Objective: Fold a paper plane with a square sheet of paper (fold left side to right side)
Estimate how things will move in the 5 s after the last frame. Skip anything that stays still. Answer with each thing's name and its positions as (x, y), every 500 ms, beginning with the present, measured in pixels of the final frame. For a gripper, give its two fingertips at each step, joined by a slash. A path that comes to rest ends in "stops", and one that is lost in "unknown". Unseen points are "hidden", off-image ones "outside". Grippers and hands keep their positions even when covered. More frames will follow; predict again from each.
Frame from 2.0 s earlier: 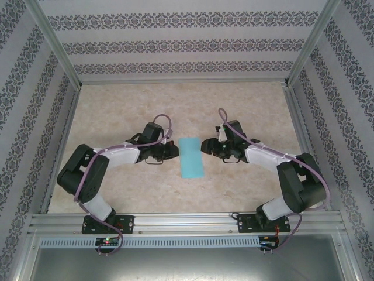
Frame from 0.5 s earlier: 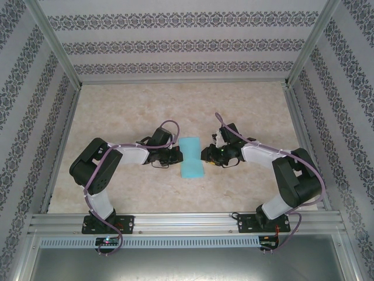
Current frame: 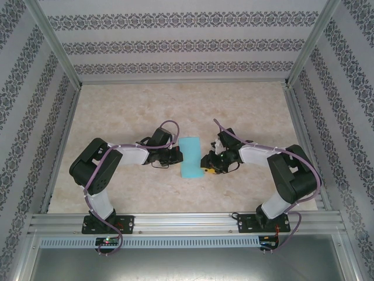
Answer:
robot's left gripper: (182, 160)/(183, 160) (182, 160)/(183, 160) (180, 153)/(189, 155) (192, 171)/(203, 179) (195, 167)/(207, 178) (195, 168)/(202, 175) (197, 170)/(198, 170) (194, 169)/(194, 169) (192, 164)/(192, 164) (187, 165)/(187, 165) (183, 164)/(184, 164)
robot's right gripper: (201, 168)/(206, 170) (197, 167)/(202, 170) (195, 156)/(199, 159) (194, 153)/(198, 156) (194, 153)/(198, 156) (194, 153)/(198, 156) (194, 154)/(199, 157) (205, 139)/(211, 143) (204, 164)/(204, 164) (199, 172)/(200, 172) (199, 173)/(199, 173)

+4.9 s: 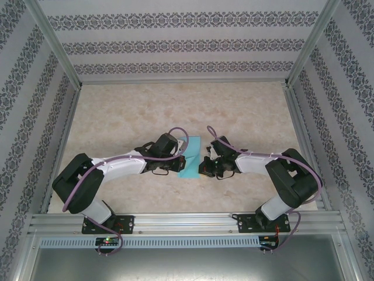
robot's right gripper: (199, 173)/(199, 173) (199, 173)/(199, 173) (199, 173)/(199, 173) (199, 173)/(200, 173) (199, 173)/(199, 173) (199, 173)/(199, 173) (199, 173)/(199, 173) (199, 173)/(199, 173) (197, 168)/(197, 168) (189, 156)/(189, 156) (187, 159)/(187, 159)

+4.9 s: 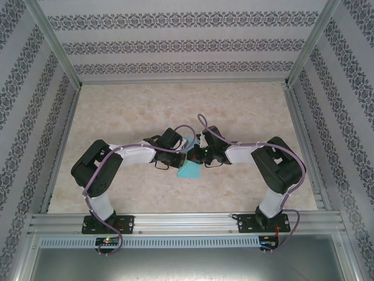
robot's left gripper: (182, 162)/(182, 163) (181, 162)/(182, 162) (182, 162)/(182, 162) (179, 154)/(182, 155) (186, 170)/(189, 170) (185, 172)/(187, 173) (184, 174)/(186, 174) (182, 175)/(184, 175) (175, 175)/(176, 175) (181, 173)/(183, 173) (180, 173)/(181, 173)

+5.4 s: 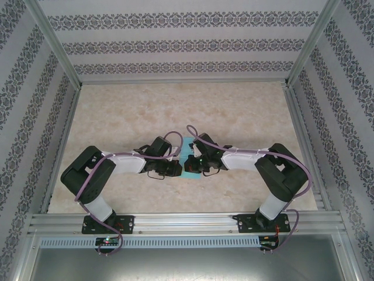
robot's left gripper: (180, 173)/(182, 173) (181, 173)/(182, 173) (181, 172)/(182, 173) (182, 171)/(183, 172) (183, 171)/(183, 171) (183, 171)/(183, 171) (183, 171)/(184, 171) (185, 168)/(186, 169) (183, 172)/(184, 172) (178, 175)/(179, 175) (173, 160)/(181, 160)
robot's right gripper: (186, 169)/(186, 169) (185, 169)/(185, 169) (187, 168)/(187, 168) (191, 165)/(191, 165) (200, 160)/(200, 160) (207, 155)/(207, 155) (197, 158)/(197, 158) (197, 159)/(197, 159) (197, 159)/(197, 159) (197, 159)/(197, 159) (212, 143)/(221, 146)

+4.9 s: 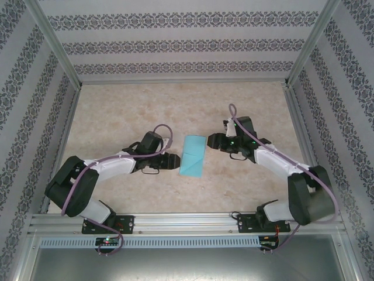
light blue paper sheet: (193, 156) (193, 156) (192, 155) (193, 152) (194, 134) (196, 117) (190, 111) (188, 111) (188, 114) (188, 122) (173, 153)
robot's left gripper: (171, 163)/(180, 164) (183, 156)/(189, 155) (186, 154)/(186, 154) (184, 154)/(185, 154) (174, 149)/(183, 149) (166, 132)/(175, 129) (179, 114)/(182, 114) (182, 115)/(183, 115) (183, 116)/(184, 116) (184, 125)/(184, 125) (174, 150)/(175, 150)
robot's right gripper: (207, 142)/(215, 144) (217, 148)/(230, 154) (213, 152)/(225, 158) (194, 153)/(202, 157) (193, 153)/(193, 153) (203, 120)/(203, 120) (195, 114)/(195, 114) (195, 116)/(195, 116) (196, 117)/(196, 117) (214, 118)/(221, 117) (241, 136)/(261, 141)

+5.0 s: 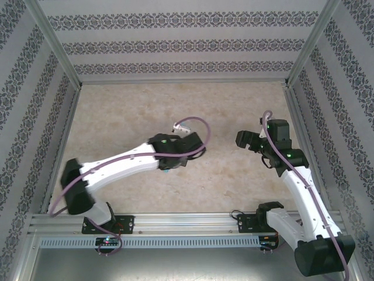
light blue paper sheet: (173, 153) (171, 161) (177, 161) (180, 162) stops
robot's left gripper: (175, 150)/(175, 150) (174, 163)/(174, 163) (187, 156)/(197, 158) (168, 148)/(182, 147) (161, 161)/(174, 157) (167, 165)/(178, 161) (173, 163)/(175, 162) (174, 162)/(175, 162) (175, 162)/(175, 162) (173, 163)/(175, 161) (161, 157)/(169, 152)
robot's right gripper: (240, 136)/(261, 141) (245, 140)/(266, 145) (238, 144)/(258, 149) (212, 147)/(223, 150) (182, 141)/(191, 144) (181, 144)/(190, 146) (183, 144)/(192, 146) (184, 175)/(196, 165) (175, 184)/(182, 174) (179, 174)/(179, 174) (181, 176)/(181, 176)

